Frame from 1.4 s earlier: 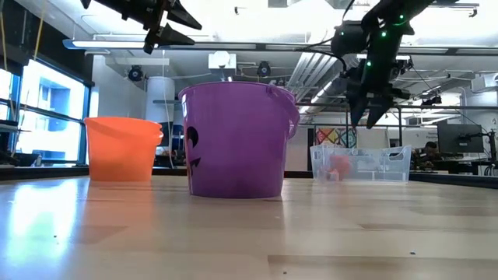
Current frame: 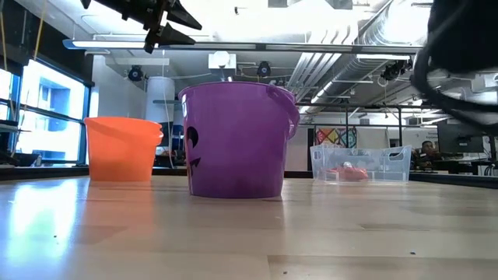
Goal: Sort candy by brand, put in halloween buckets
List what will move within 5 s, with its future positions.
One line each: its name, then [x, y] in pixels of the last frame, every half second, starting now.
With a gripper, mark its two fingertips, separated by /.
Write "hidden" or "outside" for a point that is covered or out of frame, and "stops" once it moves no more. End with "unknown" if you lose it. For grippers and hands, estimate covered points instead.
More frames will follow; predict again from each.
red-orange wrapped candy: hidden hidden hidden hidden hidden hidden [349, 88] [367, 170] [377, 173] stops
robot's left gripper: [196, 42]/[202, 29] [196, 42]/[202, 29] [194, 45]/[200, 32] [193, 46]/[200, 34] [193, 46]/[200, 34] [193, 46]/[200, 33] [196, 32]/[202, 18] [216, 49]/[223, 34] [208, 130]/[215, 127] [208, 169]/[214, 169] [217, 169]/[218, 168]
robot's right gripper: outside outside outside outside outside outside [354, 87]/[355, 87] [356, 133]/[368, 135] [331, 111]/[347, 120] [327, 109]/[343, 119] [321, 95]/[336, 108]

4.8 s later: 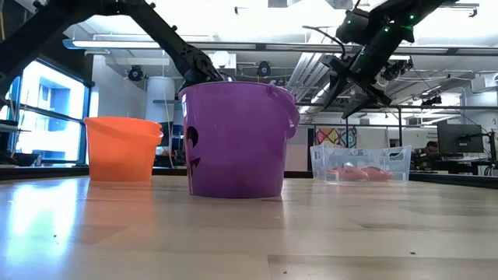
red-orange wrapped candy: hidden hidden [345, 115] [342, 138] [338, 168] stops
robot's left gripper: [212, 175]/[217, 174] [253, 112]/[254, 112] [330, 96]/[330, 96] [325, 120]/[335, 113] [266, 51]/[267, 48] [168, 56]/[168, 56] [153, 72]/[153, 72] [153, 72]/[153, 72] [153, 73]/[153, 73] [153, 74]/[153, 74] [136, 79]/[136, 79]
robot's right gripper: [325, 107]/[342, 118] [322, 48]/[334, 65] [326, 37]/[338, 54] [326, 37]/[338, 53] [332, 50]/[340, 60] [331, 42]/[331, 43] [354, 41]/[354, 41] [388, 40]/[388, 40] [395, 69]/[395, 69] [393, 84]/[393, 84] [396, 72]/[396, 72]

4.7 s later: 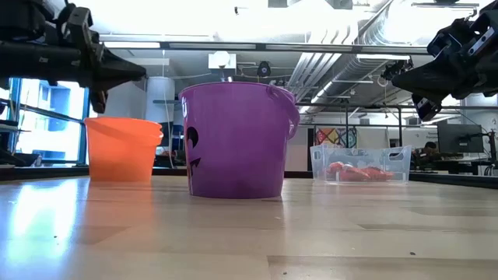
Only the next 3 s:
robot's left gripper: [148, 73]/[148, 72] [134, 74]/[134, 74] stops
robot's right gripper: [393, 84]/[393, 84] [397, 60]/[397, 60] [397, 67]/[397, 67] stops

